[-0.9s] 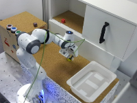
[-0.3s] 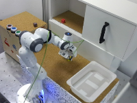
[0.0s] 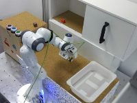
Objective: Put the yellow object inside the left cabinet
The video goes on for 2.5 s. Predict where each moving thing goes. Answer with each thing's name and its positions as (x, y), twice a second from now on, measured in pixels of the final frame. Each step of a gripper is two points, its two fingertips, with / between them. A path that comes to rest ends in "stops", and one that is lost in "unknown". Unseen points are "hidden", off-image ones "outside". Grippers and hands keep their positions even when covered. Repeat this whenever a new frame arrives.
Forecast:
small yellow block: (69, 59) (70, 57) (70, 44) (69, 31) (72, 25) (73, 26)
gripper: (73, 59)/(67, 55) (73, 57)/(71, 55) (72, 43)/(70, 42) (70, 29)/(68, 28) (74, 23)/(72, 23) (75, 24)/(72, 23)

